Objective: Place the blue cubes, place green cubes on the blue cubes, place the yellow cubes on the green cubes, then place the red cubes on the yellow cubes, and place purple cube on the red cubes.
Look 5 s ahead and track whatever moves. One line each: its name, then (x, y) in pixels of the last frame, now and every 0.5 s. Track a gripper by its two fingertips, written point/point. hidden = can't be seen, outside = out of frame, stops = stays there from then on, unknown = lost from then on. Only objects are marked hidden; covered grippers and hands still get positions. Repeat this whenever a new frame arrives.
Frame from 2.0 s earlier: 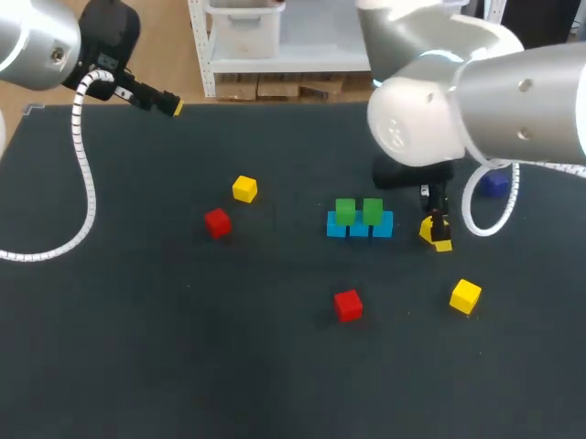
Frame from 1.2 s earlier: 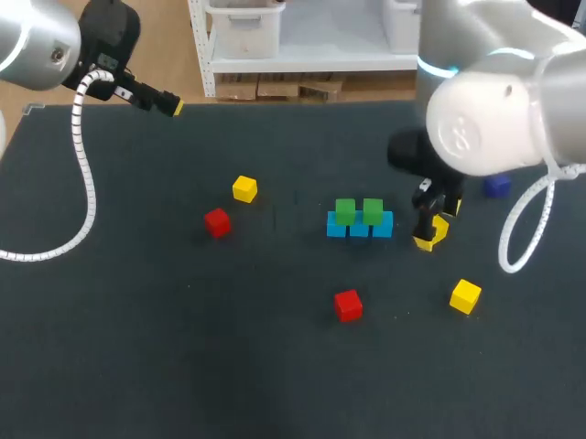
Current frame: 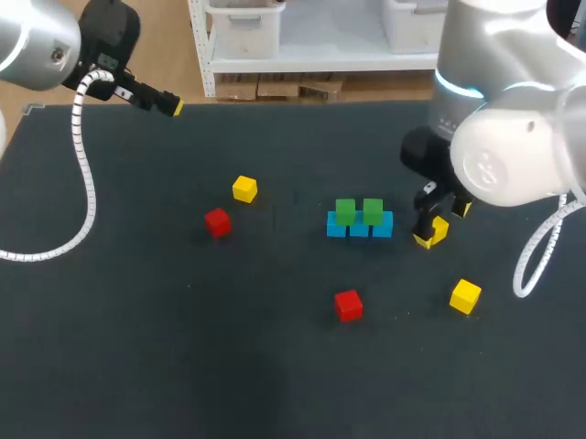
yellow cube: (434, 229) (434, 229) (433, 228) (431, 208) (411, 192) (385, 190) (372, 192) (365, 194) (361, 196) stops
robot's right gripper: (427, 245)/(459, 216) (425, 241)/(452, 216) (432, 234)/(442, 224) (438, 213)/(443, 200) (409, 193)/(410, 179) (385, 195)/(384, 180) (370, 195)/(369, 181) (365, 199)/(363, 185) stops

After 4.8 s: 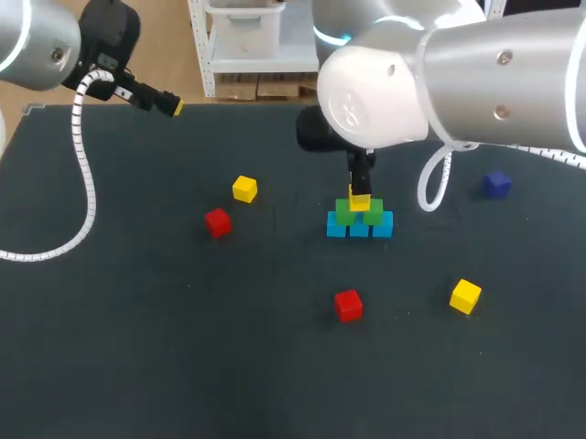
yellow cube: (465, 296) (465, 296) (465, 296) (465, 296) (465, 296) (465, 296) (465, 296) (465, 296) (465, 292) (464, 269) (449, 234)
robot's right gripper: (361, 200)/(360, 188) (361, 200)/(360, 187) (364, 209)/(359, 172) (394, 202)/(399, 162) (420, 234)/(433, 192) (449, 279)/(466, 236) (454, 308)/(474, 267) (451, 317)/(472, 280) (454, 309)/(468, 286) (457, 295)/(464, 281) (445, 235)/(446, 218)

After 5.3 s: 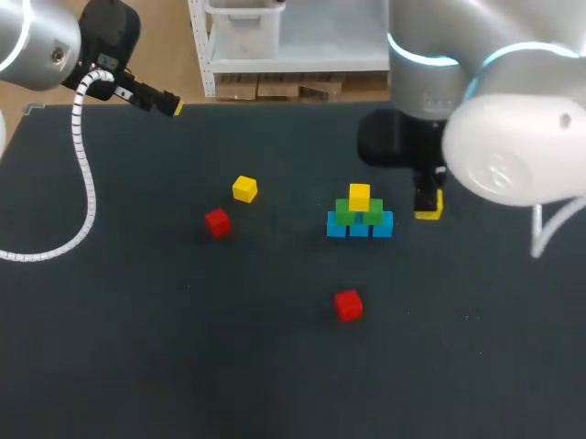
yellow cube: (430, 204) (415, 199) (399, 194) (386, 190) (384, 191) (383, 193) (382, 195) stops
robot's right gripper: (425, 213)/(424, 196) (397, 193)/(396, 178) (387, 194)/(386, 180) (383, 198)/(381, 184) (380, 199)/(378, 186) (379, 200)/(377, 187) (379, 202)/(377, 189) (378, 202)/(377, 189) (377, 206)/(375, 188) (380, 205)/(378, 166) (408, 193)/(410, 151)

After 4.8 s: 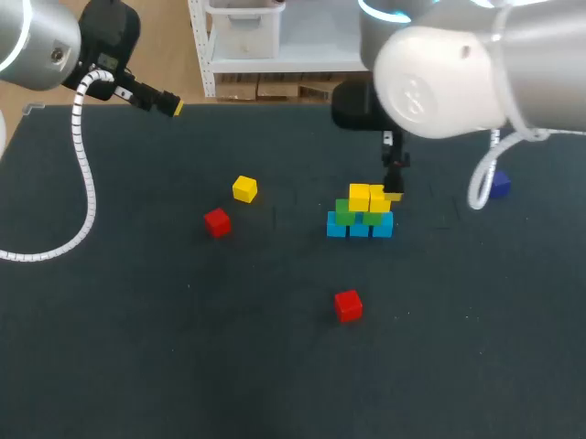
robot's right gripper: (394, 197)/(394, 156) (428, 191)/(435, 147) (463, 194)/(477, 150) (485, 210)/(503, 165) (493, 217)/(510, 171) (488, 209)/(509, 165) (493, 171)/(525, 135) (501, 144)/(539, 113) (496, 138)/(534, 108) stops

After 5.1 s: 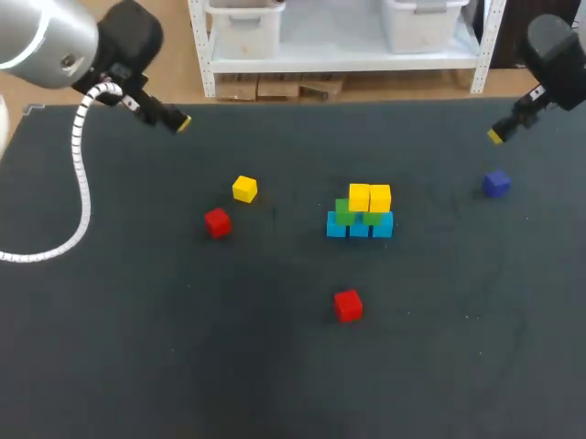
yellow cube: (244, 189) (244, 189) (244, 189) (244, 189) (244, 189) (244, 189) (244, 189) (243, 189) (246, 178) (269, 161) (293, 166)
robot's left gripper: (144, 84)/(182, 121) (196, 89)/(212, 140) (235, 102)/(223, 154) (257, 134)/(238, 178) (264, 162)/(241, 201) (257, 163)/(237, 200) (257, 170)/(237, 204) (251, 179)/(242, 195) (248, 169)/(243, 180) (270, 145)/(269, 156) (293, 149)/(293, 160)

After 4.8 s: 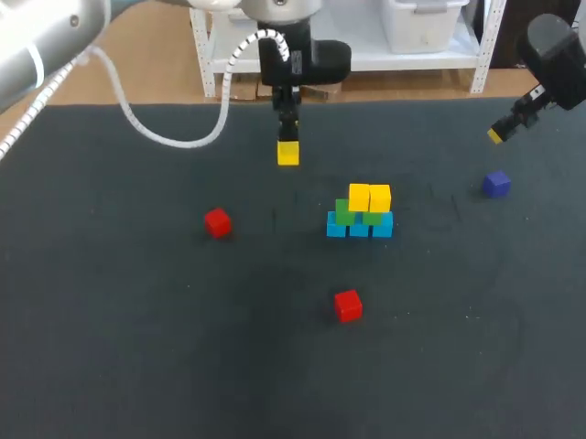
yellow cube: (288, 152) (299, 188) (313, 193) (323, 192) (332, 193) (337, 195) (339, 196) stops
robot's left gripper: (290, 139)/(290, 150) (301, 176)/(301, 188) (314, 181)/(315, 195) (326, 180)/(326, 194) (336, 181)/(336, 194) (341, 183)/(340, 196) (343, 185)/(343, 197) (343, 187)/(343, 199) (342, 187)/(343, 200) (343, 180)/(344, 208) (325, 158)/(332, 198)

